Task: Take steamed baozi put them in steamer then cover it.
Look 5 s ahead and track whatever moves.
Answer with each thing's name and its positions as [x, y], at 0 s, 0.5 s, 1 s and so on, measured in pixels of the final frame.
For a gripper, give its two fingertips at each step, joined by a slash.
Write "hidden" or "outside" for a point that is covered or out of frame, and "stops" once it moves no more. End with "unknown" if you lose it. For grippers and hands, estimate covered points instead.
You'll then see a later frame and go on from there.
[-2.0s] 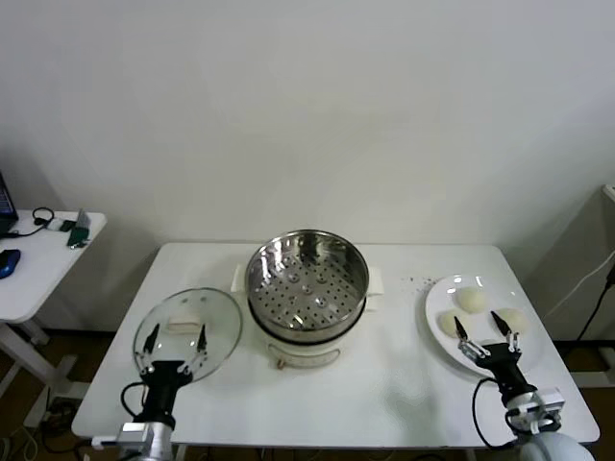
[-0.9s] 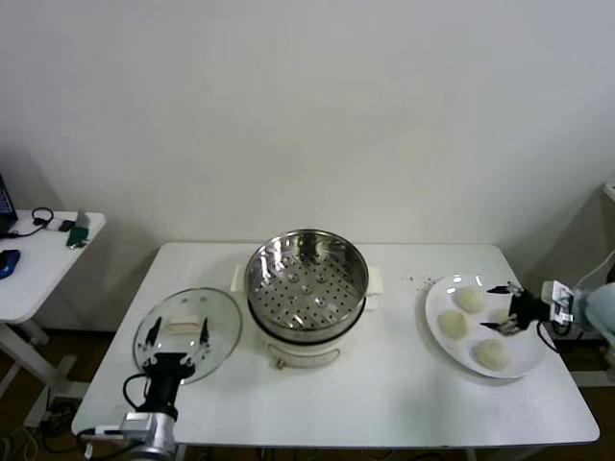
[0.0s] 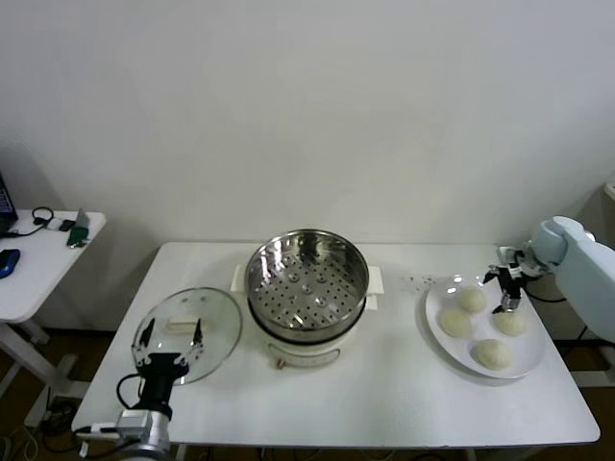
white baozi: [471, 299] [471, 299] [471, 299] [456, 274] [442, 249] [416, 229] [343, 231] [313, 253] [307, 262] stops
robot's left gripper: [153, 322]/[197, 322] [154, 322]/[197, 322] [152, 324]/[196, 324] [150, 326]/[194, 326] [150, 326]/[194, 326] [155, 328]/[199, 329] [155, 331]/[199, 334] [157, 329]/[201, 332] [156, 332]/[200, 335] [157, 333]/[201, 337] [164, 330]/[208, 335]
robot's right gripper: [484, 286]/[493, 316] [473, 288]/[482, 318] [470, 290]/[479, 315] [474, 290]/[483, 314] [459, 254]/[472, 278] [396, 214]/[417, 235] [324, 230]/[351, 243] [297, 254]/[324, 260] [293, 262]/[326, 268] [303, 239]/[336, 251] [377, 219]/[400, 247]

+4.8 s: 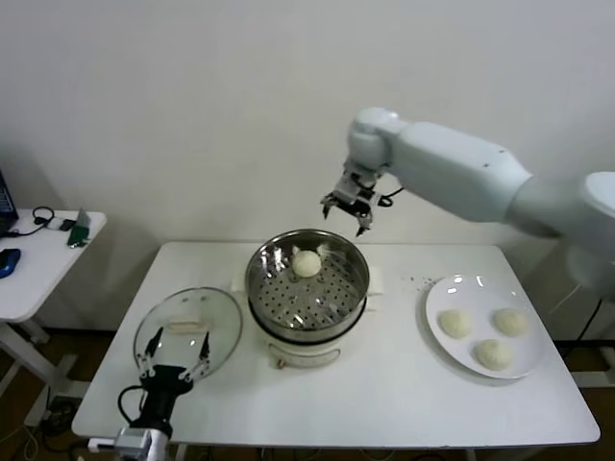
white baozi: [455, 323] [455, 323] [455, 323] [455, 323] [453, 319] [448, 298] [421, 266] [361, 219] [305, 247] [281, 279] [277, 291]
robot's left gripper: [161, 331]/[205, 335] [162, 329]/[207, 334] [161, 330]/[206, 335] [160, 332]/[205, 337] [160, 334]/[205, 339] [159, 335]/[204, 340] [167, 332]/[213, 337] [172, 328]/[218, 334] stops
robot's right gripper: [342, 218]/[371, 240] [422, 246]/[437, 276] [450, 293]/[460, 324] [454, 310]/[464, 340] [452, 313]/[461, 340] [453, 304]/[460, 329] [420, 241]/[425, 266] [352, 211]/[357, 238] [298, 243]/[304, 269] [279, 274]/[286, 300] [278, 274]/[287, 304]

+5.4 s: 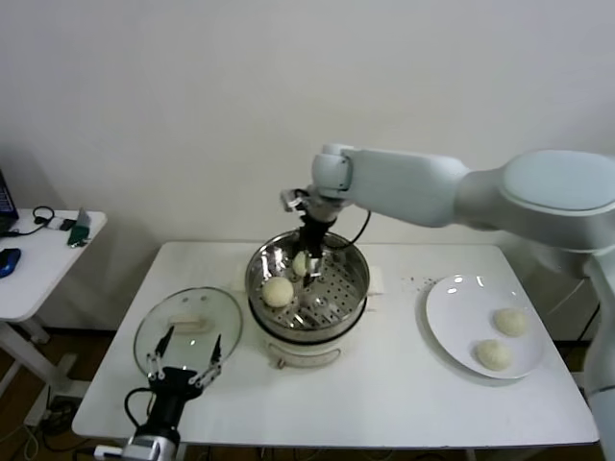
white baozi: [493, 354] [493, 354] [493, 354] [493, 354] [493, 354] [491, 352] [469, 307] [415, 257] [345, 262] [316, 300] [312, 310]
robot's left gripper: [173, 330]/[218, 338] [170, 330]/[215, 337] [169, 332]/[214, 339] [168, 337]/[213, 343] [169, 338]/[214, 345] [170, 338]/[215, 345] [173, 338]/[217, 344] [173, 338]/[218, 345] [172, 340]/[217, 346] stops
robot's right gripper: [303, 256]/[314, 286] [393, 249]/[406, 280] [466, 300]/[478, 334] [488, 331]/[501, 365] [491, 341]/[504, 374] [491, 342]/[502, 370] [469, 302]/[485, 328] [402, 242]/[429, 261] [326, 258]/[358, 265] [300, 304]/[332, 303] [296, 317]/[333, 314]

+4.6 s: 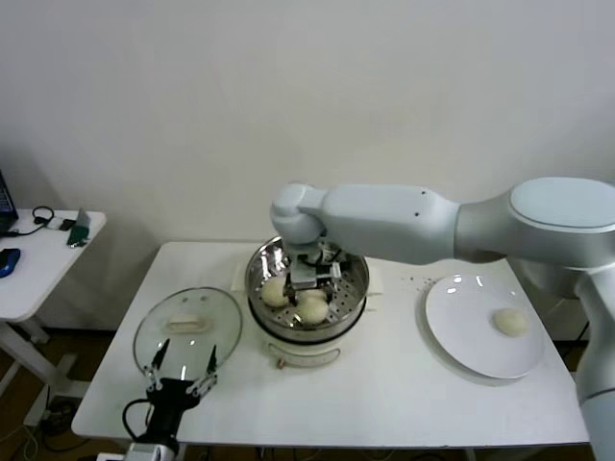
white baozi: [510, 322] [510, 322] [510, 322] [510, 322] [510, 322] [510, 322] [510, 322] [510, 321] [507, 312] [471, 267] [403, 235]
robot's left gripper: [169, 342]/[213, 348] [170, 343]/[214, 349] [167, 345]/[212, 351] [161, 338]/[206, 343] [150, 332]/[196, 336] [148, 332]/[194, 335] [150, 334]/[196, 337] [153, 334]/[198, 338] [153, 334]/[200, 337] [164, 336]/[210, 340] [187, 330]/[231, 334]
robot's right gripper: [299, 309]/[332, 308] [295, 315]/[334, 312] [315, 273]/[354, 276] [406, 246]/[435, 272] [480, 275]/[497, 306] [516, 302]/[531, 334] [510, 308]/[524, 339] [508, 311]/[520, 339] [510, 309]/[520, 334] [474, 253]/[481, 278] [401, 221]/[405, 245]

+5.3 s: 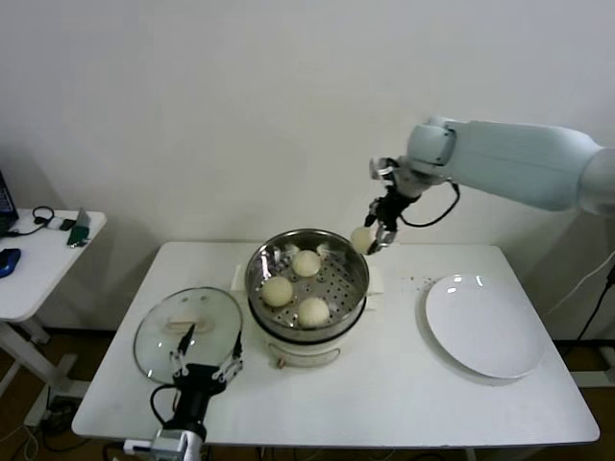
white baozi: [364, 240] [349, 260] [336, 278] stops
robot's left gripper: [193, 328]/[238, 334] [195, 329]/[239, 335] [193, 329]/[237, 335] [194, 328]/[237, 334] [186, 328]/[230, 334] [179, 329]/[222, 335] [171, 320]/[214, 332] [176, 319]/[201, 342] [184, 314]/[195, 338] [180, 303]/[186, 327] [180, 295]/[185, 318]
robot's right gripper: [367, 232]/[371, 257] [344, 256]/[349, 280] [338, 268]/[344, 295] [338, 261]/[343, 291] [357, 236]/[359, 267] [378, 220]/[363, 247] [414, 207]/[388, 224] [459, 237]/[428, 245] [490, 280]/[456, 285] [508, 303]/[471, 307] [512, 314]/[475, 318]

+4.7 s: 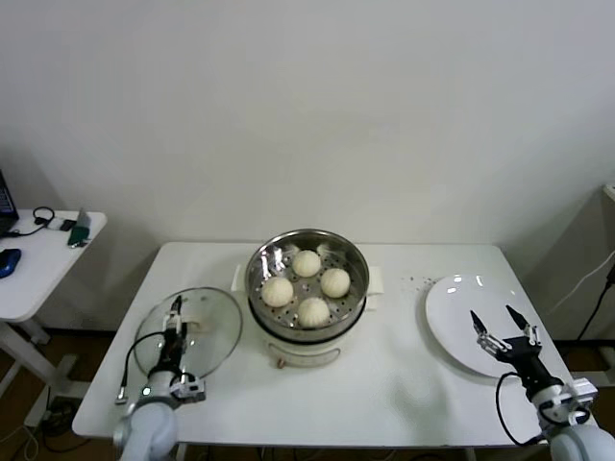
glass lid with white handle: [187, 335] [184, 334] [180, 332] [177, 330] [151, 314] [160, 292] [224, 276] [282, 270] [298, 273] [305, 278] [307, 279]
robot's left gripper: [179, 299]/[185, 322] [179, 297]/[184, 316] [182, 306]/[183, 311] [173, 303]/[174, 305] [145, 286]/[146, 288] [132, 257]/[134, 259] [206, 243]/[207, 245] [273, 232]/[273, 234] [299, 239]/[299, 242] [302, 245]/[302, 247] [302, 246]/[303, 249]
robot's right gripper: [510, 308]/[474, 313] [511, 316]/[474, 320] [508, 317]/[471, 322] [505, 316]/[469, 321] [504, 312]/[468, 317] [495, 307]/[460, 313] [491, 305]/[457, 312] [506, 312]/[470, 317] [516, 315]/[479, 319] stops

